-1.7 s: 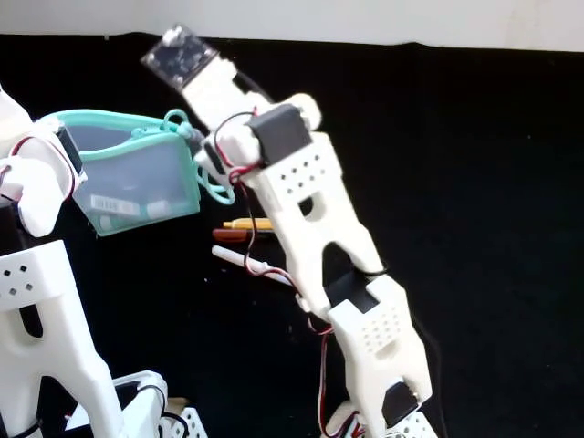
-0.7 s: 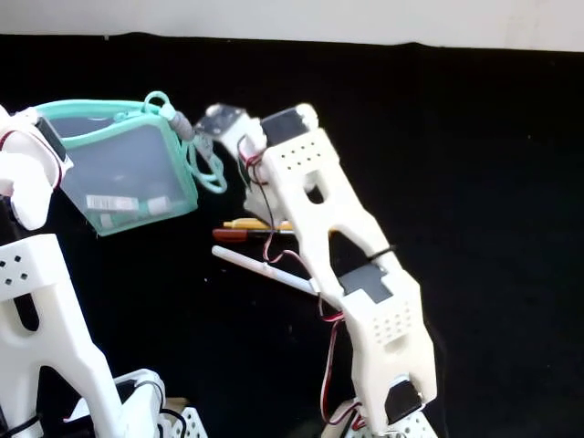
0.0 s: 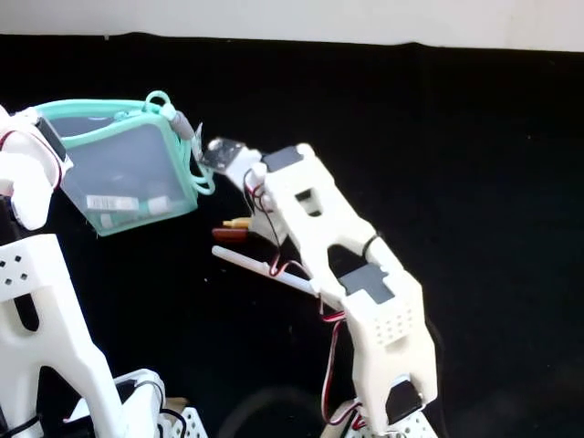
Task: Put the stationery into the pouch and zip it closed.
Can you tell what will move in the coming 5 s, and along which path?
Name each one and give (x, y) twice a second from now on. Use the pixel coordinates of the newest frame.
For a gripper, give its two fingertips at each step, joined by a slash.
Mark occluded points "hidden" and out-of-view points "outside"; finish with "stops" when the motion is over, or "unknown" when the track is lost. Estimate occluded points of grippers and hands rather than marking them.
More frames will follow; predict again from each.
yellow pen: (272, 225) (274, 218) (277, 210) (301, 182) (308, 120) (265, 77) (206, 51) (139, 58) (83, 67) (65, 76) (63, 85)
black marker with red cap: (263, 235) (264, 226) (265, 217) (289, 186) (296, 117) (253, 73) (193, 47) (126, 57) (68, 69) (50, 78) (48, 84)
right gripper: (269, 244)/(283, 217) (268, 233)/(280, 211) (268, 223)/(276, 204) (285, 187)/(297, 173) (288, 115)/(307, 107) (242, 72)/(266, 64) (179, 48)/(208, 39) (109, 56)/(141, 41) (50, 68)/(84, 49) (33, 78)/(65, 58) (38, 92)/(70, 73)

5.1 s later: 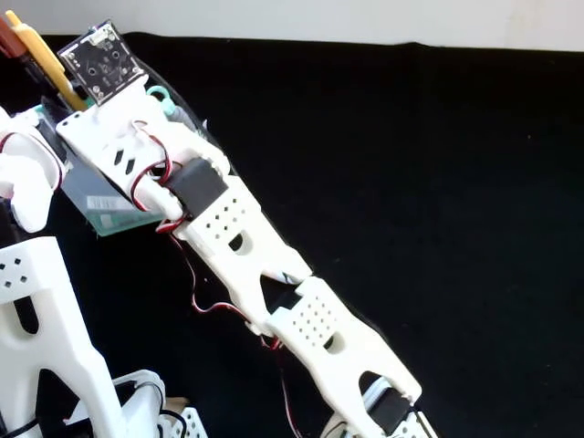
yellow pen: (63, 87) (105, 137) (134, 165) (150, 176) stops
black marker with red cap: (48, 86) (96, 130) (126, 166) (141, 180) stops
right gripper: (41, 97)/(73, 78) (66, 123)/(102, 91) (75, 112)/(117, 83) (111, 125)/(153, 97) (158, 120)/(200, 95) (200, 91)/(242, 73) (206, 143)/(244, 126) (245, 215)/(272, 195) (249, 269)/(271, 247) (246, 277)/(265, 252) (237, 271)/(253, 249)

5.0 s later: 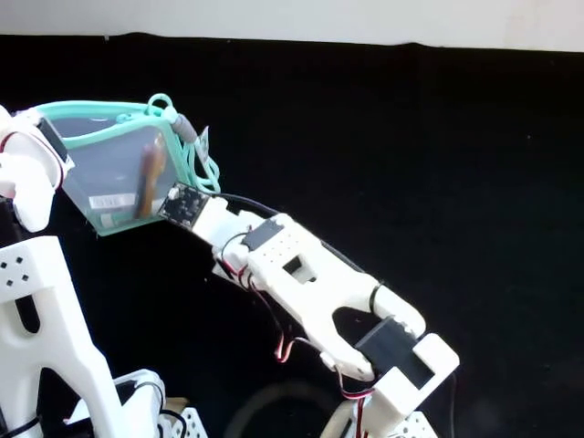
white pen: (270, 271) hidden hidden hidden (291, 190) (261, 127) (205, 95) (150, 63) (102, 63) (78, 69) (78, 66)
right gripper: (237, 271)/(253, 249) (235, 266)/(245, 252) (237, 255)/(246, 246) (251, 212)/(262, 204) (263, 146)/(279, 139) (236, 74)/(259, 69) (174, 40)/(199, 37) (111, 7)/(140, 6) (59, 2)/(84, 0) (27, 9)/(53, 0) (19, 6)/(48, 0)

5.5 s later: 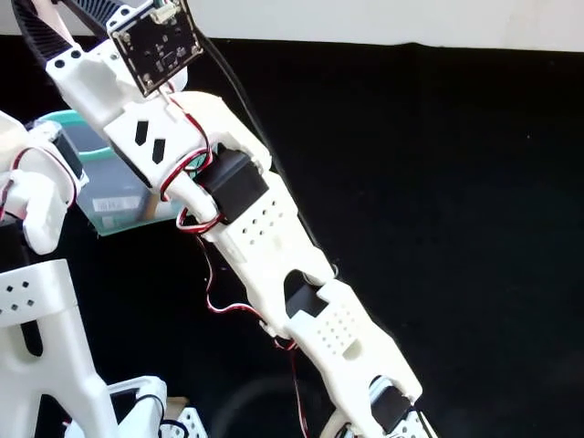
white pen: (81, 61) (78, 84) (98, 123) (121, 174) (129, 191) stops
right gripper: (16, 0)/(48, 0) (27, 36)/(51, 25) (55, 88)/(79, 75) (80, 116)/(113, 96) (89, 122)/(126, 99) (112, 133)/(148, 110) (139, 140)/(173, 118) (167, 145)/(199, 124) (188, 164)/(218, 144) (202, 197)/(231, 175) (210, 220)/(238, 197)

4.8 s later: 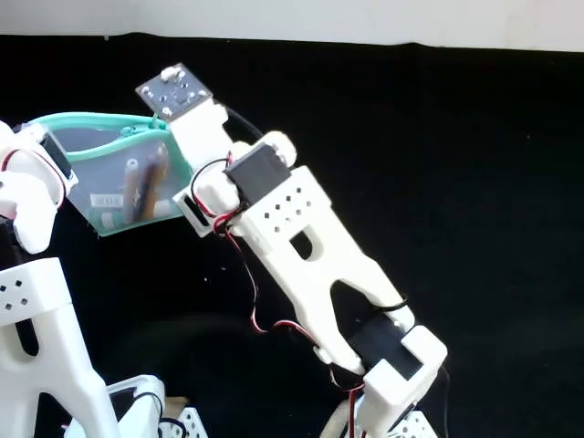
right gripper: (212, 219)/(239, 196) (212, 205)/(241, 180) (203, 205)/(234, 177) (186, 189)/(222, 162) (194, 189)/(231, 162) (200, 187)/(242, 158) (206, 173)/(246, 145) (204, 155)/(241, 122) (198, 146)/(219, 119) (217, 137)/(226, 114) (254, 129)/(266, 108)

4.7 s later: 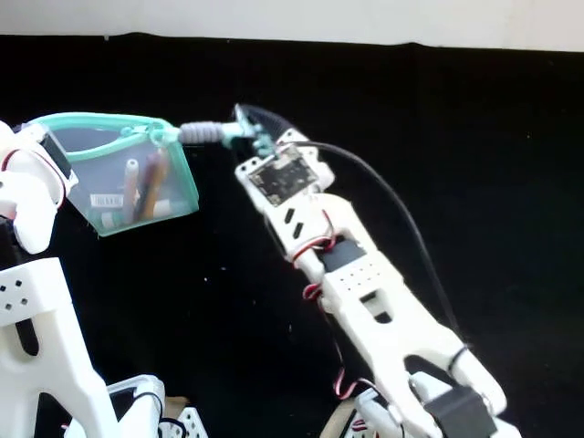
translucent teal zipper pouch: (126, 170) (128, 170) (131, 165) (187, 179) (242, 193) (287, 206) (287, 215) (288, 218) (288, 213) (285, 208) (292, 210)
yellow pen: (155, 182) (156, 183) (159, 181) (210, 203) (261, 224) (301, 244) (298, 254) (297, 259) (298, 253) (299, 242) (307, 246)
black marker with red cap: (146, 187) (147, 188) (150, 186) (201, 204) (252, 222) (293, 238) (290, 247) (290, 251) (290, 246) (291, 238) (299, 240)
white pen: (130, 192) (130, 192) (134, 190) (187, 203) (240, 217) (281, 229) (279, 237) (278, 242) (279, 239) (279, 234) (285, 236)
green and white glue stick: (135, 214) (135, 214) (137, 214) (188, 230) (239, 247) (279, 261) (275, 266) (274, 268) (275, 266) (276, 262) (281, 262)
left gripper: (63, 158)/(57, 152) (65, 158)/(59, 152) (71, 151)/(66, 146) (135, 144)/(130, 137) (200, 136)/(193, 128) (255, 127)/(244, 117) (275, 109)/(242, 99) (290, 123)/(244, 110) (299, 194)/(253, 172) (305, 253)/(262, 226) (308, 257)/(270, 232)
right gripper: (230, 131)/(238, 108) (270, 127)/(284, 108) (290, 109)/(302, 94) (314, 71)/(331, 60) (338, 34)/(360, 27) (357, 4)/(383, 0) (356, 9)/(379, 0) (355, 11)/(377, 0) (356, 9)/(378, 0) (353, 3)/(377, 0) (345, 0)/(369, 0)

